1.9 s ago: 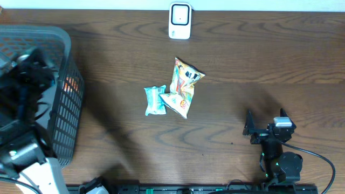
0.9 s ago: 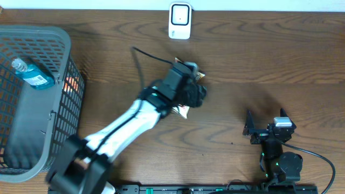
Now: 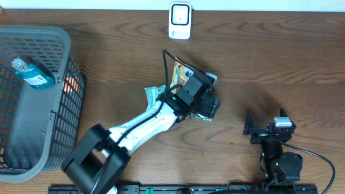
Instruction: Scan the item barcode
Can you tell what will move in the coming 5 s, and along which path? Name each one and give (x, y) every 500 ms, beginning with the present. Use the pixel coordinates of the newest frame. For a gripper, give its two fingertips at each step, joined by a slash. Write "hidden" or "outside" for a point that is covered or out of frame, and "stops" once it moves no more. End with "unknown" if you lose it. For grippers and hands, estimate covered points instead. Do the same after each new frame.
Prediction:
blue mouthwash bottle: (34, 75) (34, 75) (34, 75) hidden hidden hidden (29, 74) (29, 74) (29, 75) (37, 107) (39, 113)
grey plastic basket: (33, 101) (33, 101) (33, 101) (33, 101) (33, 101) (34, 100) (34, 100) (34, 98) (35, 98) (38, 97) (39, 97)
robot's left gripper: (202, 95)/(219, 104) (149, 45)/(178, 53) (11, 68)/(42, 44) (43, 90)/(57, 66) (54, 93)/(65, 70) (55, 91)/(66, 68) (53, 91)/(62, 68) (54, 92)/(66, 71) (55, 96)/(67, 76) (67, 100)/(78, 79) (69, 98)/(78, 80)

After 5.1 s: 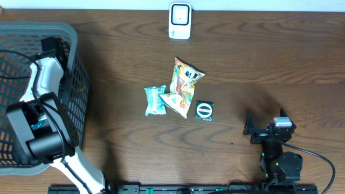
small orange box: hidden hidden hidden (75, 98) (74, 100) (59, 95) (51, 72) (47, 55) hidden hidden (203, 92)
robot's left gripper: (70, 98)/(78, 84) (61, 101)/(71, 86) (63, 104)/(74, 81) (70, 104)/(79, 86) (69, 103)/(75, 95) (52, 96)/(57, 88) (28, 79)/(33, 69) (105, 62)/(114, 56) (180, 75)/(189, 74) (191, 88)/(210, 97) (121, 33)/(154, 42)

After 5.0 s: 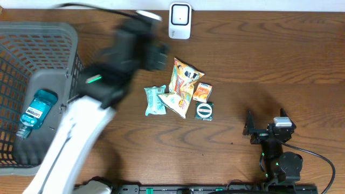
blue mouthwash bottle: (37, 112) (37, 112) (37, 112) (37, 113) (37, 115) (36, 116) (36, 120) (36, 123) (36, 123) (35, 117) (30, 95)
robot's left gripper: (121, 33)/(154, 42) (9, 104)/(20, 71) (32, 122)/(23, 96) (43, 120)/(34, 99) (47, 127)/(40, 106) (53, 131)/(47, 111) (60, 125)/(55, 105) (59, 121)/(56, 102) (61, 117)/(59, 102) (60, 111)/(57, 94) (44, 102)/(38, 83)

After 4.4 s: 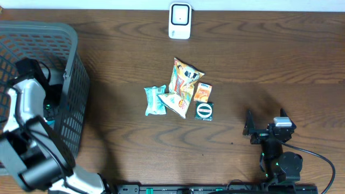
blue mouthwash bottle: (37, 122) (31, 100) (25, 78) (18, 60) (64, 36) (127, 33) hidden (204, 74) (210, 76) (220, 78) (220, 78)
robot's left gripper: (64, 115)/(61, 99) (45, 104)/(40, 85) (38, 90)/(31, 70) (27, 67)/(18, 46) (68, 42)/(65, 22) (148, 49)/(155, 32) (190, 70)/(202, 57) (206, 86)/(218, 75) (205, 92)/(218, 82) (203, 97)/(223, 83) (177, 53)/(208, 52)

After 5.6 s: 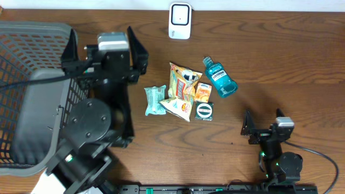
small orange box: (203, 92) (203, 92) (203, 92) (203, 92) (203, 92) (203, 92) (203, 92) (203, 92) (202, 93) (201, 95) (199, 98)
blue mouthwash bottle: (220, 78) (220, 78) (220, 78) (220, 78) (220, 78) (220, 78) (220, 77) (219, 77) (218, 79) (217, 87) (215, 95)
robot's left gripper: (78, 31)/(128, 30) (31, 78)/(86, 82) (27, 176)/outside outside outside (44, 122)/(87, 123) (83, 107)/(115, 110) (91, 107)/(120, 109) (91, 108)/(120, 109) (92, 109)/(121, 111) (96, 111)/(123, 112)
robot's right gripper: (247, 110)/(275, 109) (244, 109)/(259, 111) (226, 122)/(240, 116) (218, 130)/(232, 124) (229, 103)/(253, 102) (217, 71)/(246, 67) (207, 66)/(232, 61) (206, 74)/(226, 66) (214, 73)/(223, 68) (216, 79)/(225, 75) (204, 94)/(209, 93)

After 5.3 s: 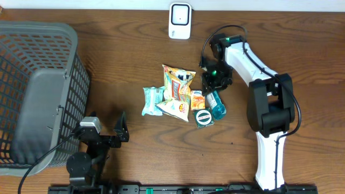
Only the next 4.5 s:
dark green square box: (203, 117) (202, 119) (201, 120) (199, 122) stops
small orange box: (198, 100) (195, 102) hidden hidden hidden hidden (188, 104) stops
blue mouthwash bottle: (213, 100) (210, 101) (204, 101) (197, 101) (190, 101) (187, 99) (184, 97) (192, 78) hidden (186, 10)
yellow snack bag: (176, 93) (174, 94) (172, 94) (170, 95) stops
light teal packet: (153, 101) (150, 101) (148, 102) (146, 102) stops
robot's left gripper: (96, 112)/(123, 113) (100, 120)/(126, 120) (101, 124)/(126, 123) (97, 114)/(125, 117) (108, 107)/(135, 119) (100, 108)/(128, 113) stops
robot's right gripper: (204, 95)/(210, 93) (200, 96)/(206, 94) (193, 89)/(198, 88) (190, 90)/(195, 89) (187, 95)/(190, 93) (187, 95)/(190, 94) (182, 94)/(184, 91) (190, 70)/(196, 67) (189, 33)/(196, 29) (186, 6)/(192, 4)

